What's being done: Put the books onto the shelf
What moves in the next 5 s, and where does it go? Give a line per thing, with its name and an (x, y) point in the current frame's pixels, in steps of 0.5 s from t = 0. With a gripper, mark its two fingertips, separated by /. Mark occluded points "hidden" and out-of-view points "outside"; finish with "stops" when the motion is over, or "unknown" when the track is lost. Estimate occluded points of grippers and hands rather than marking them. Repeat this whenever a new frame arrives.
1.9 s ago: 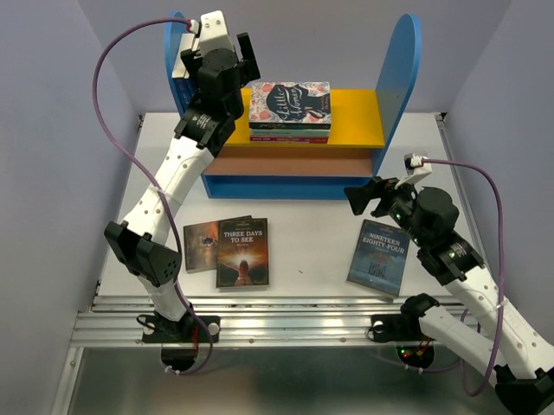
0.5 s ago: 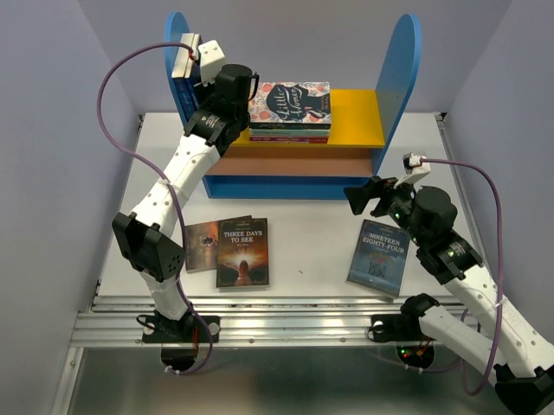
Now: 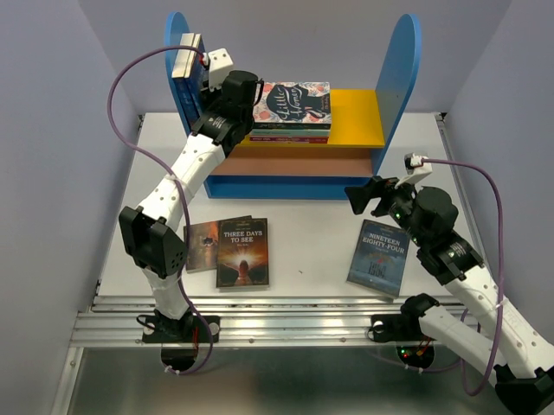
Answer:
robot's left gripper: (214, 104)/(219, 102) (214, 106)/(219, 105) (215, 98)/(234, 94) (224, 68)/(258, 61) (248, 48)/(283, 51) (258, 111)/(284, 127) (256, 208)/(279, 213) (217, 237)/(243, 223) (206, 248)/(228, 231) (219, 243)/(226, 238) (223, 243)/(228, 240)
robot's right gripper: (347, 186)/(374, 182) (347, 186)/(375, 181) (347, 186)/(375, 182) (347, 186)/(375, 182) (347, 186)/(375, 182) (349, 184)/(378, 181) (347, 186)/(376, 184) (313, 219)/(338, 213) (284, 227)/(309, 223) (267, 229)/(290, 228) (254, 235)/(274, 238)

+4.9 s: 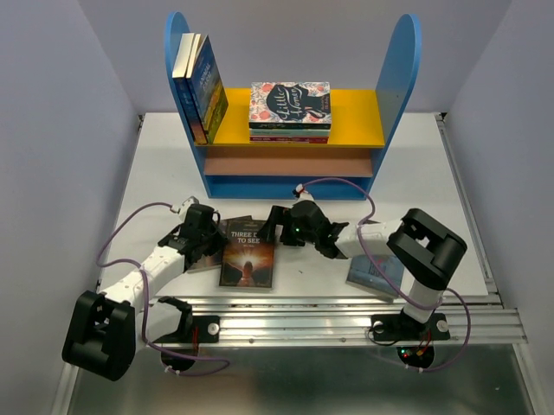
brown Three Days to See book: (248, 253) (253, 247) (258, 241) (268, 231) (286, 215) (287, 213) (279, 211) (268, 201) (244, 151) (233, 90) (223, 63)
robot's left gripper: (223, 243)/(228, 240) (223, 243)/(227, 240) (228, 242)/(233, 239) (234, 216)/(253, 210) (248, 194)/(262, 201) (258, 191)/(266, 203) (262, 203)/(264, 206) (258, 203)/(259, 204) (231, 166)/(233, 167) (218, 73)/(221, 74) (216, 72)/(219, 73)
robot's right gripper: (258, 234)/(280, 236) (253, 239)/(265, 241) (257, 235)/(259, 235) (276, 212)/(278, 211) (298, 195)/(300, 195) (297, 201)/(298, 200) (289, 191)/(290, 190) (280, 185)/(298, 175) (319, 172)/(346, 166) (326, 177)/(356, 173) (324, 178)/(354, 174)

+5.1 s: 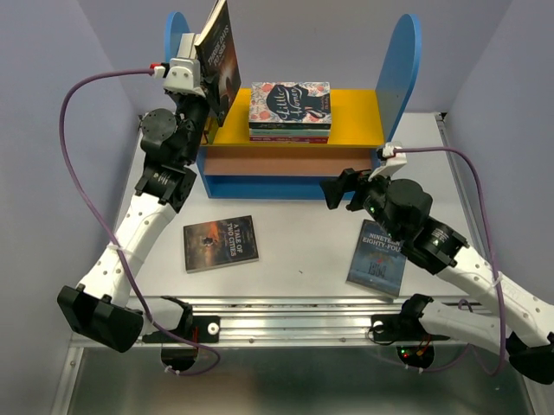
brown Three Days to See book: (220, 62) (216, 67) (224, 82) (218, 84) stops
robot's left gripper: (213, 71)/(216, 71) (212, 75)/(215, 75) (222, 90)/(224, 90) (215, 93)/(218, 93) (211, 94)/(215, 94) (209, 102)/(220, 101) (205, 104)/(223, 102) (200, 99)/(230, 96) (185, 70)/(227, 76) (247, 56)/(284, 68) (222, 66)/(258, 58)

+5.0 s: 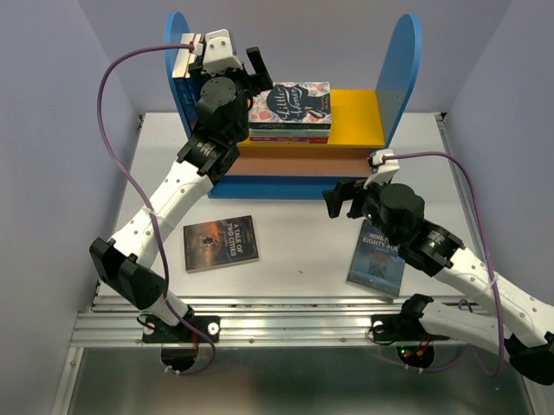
robot's left gripper: (221, 66)/(258, 58) (207, 77)/(241, 63) (211, 84)/(243, 70) (214, 83)/(246, 69) (204, 93)/(233, 72) (207, 92)/(239, 76) (197, 75)/(231, 63) (192, 76)/(228, 66) (215, 143)/(243, 147) (249, 225)/(266, 230) (253, 250)/(273, 246)
robot's right gripper: (324, 190)/(355, 183) (326, 189)/(357, 182) (326, 190)/(357, 183) (326, 190)/(357, 183) (326, 190)/(357, 183) (326, 190)/(357, 183) (325, 190)/(356, 183) (325, 190)/(356, 183) (339, 203)/(371, 204) (360, 223)/(389, 236) (392, 239)/(415, 260)

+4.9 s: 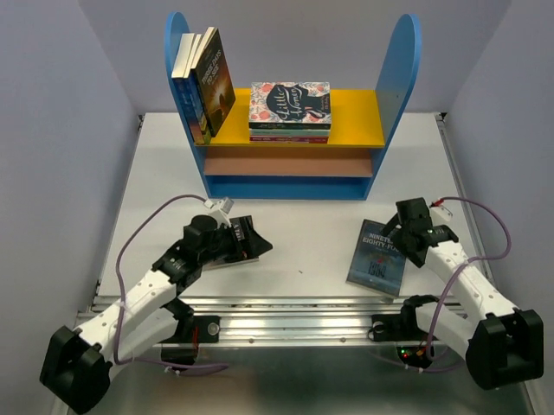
blue Nineteen Eighty-Four book: (378, 258) (369, 254) (343, 248) (327, 244) (326, 241) (326, 238) (326, 231) (326, 216) (316, 202) (298, 179) (263, 106)
robot's left gripper: (251, 249)/(271, 246) (263, 246)/(283, 244) (280, 248)/(301, 247) (293, 241)/(312, 243) (300, 246)/(306, 247) (300, 246)/(306, 247) (296, 245)/(312, 249) (280, 211)/(299, 216) (292, 207)/(303, 214) (291, 210)/(293, 211) (235, 92)/(241, 95)
robot's right gripper: (389, 235)/(413, 256) (371, 241)/(393, 259) (334, 245)/(353, 258) (327, 243)/(346, 255) (327, 230)/(344, 240) (327, 232)/(338, 239) (336, 239)/(339, 240) (339, 218)/(342, 217) (332, 216)/(333, 214) (328, 204)/(341, 197) (344, 193)/(367, 189)

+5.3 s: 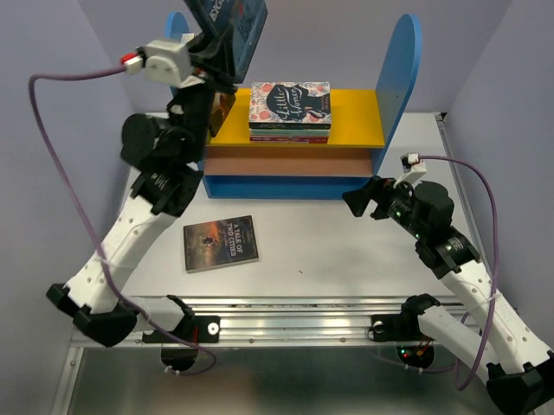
blue Nineteen Eighty-Four book: (229, 17) (256, 40) (220, 52) (220, 72) (219, 85) stops
robot's left gripper: (223, 21)/(231, 23) (242, 49)/(248, 51) (216, 56)/(222, 56) (211, 85)/(217, 85) (204, 94)/(224, 91) (200, 98)/(231, 92) (176, 89)/(212, 76) (172, 166)/(194, 163) (219, 232)/(242, 215) (188, 232)/(206, 210) (185, 239)/(194, 225)
robot's right gripper: (343, 193)/(367, 191) (345, 189)/(371, 186) (344, 190)/(370, 188) (346, 190)/(372, 188) (347, 191)/(372, 189) (346, 192)/(371, 189) (341, 199)/(364, 194) (326, 215)/(344, 206) (317, 222)/(334, 213) (318, 221)/(335, 213) (322, 225)/(340, 219)

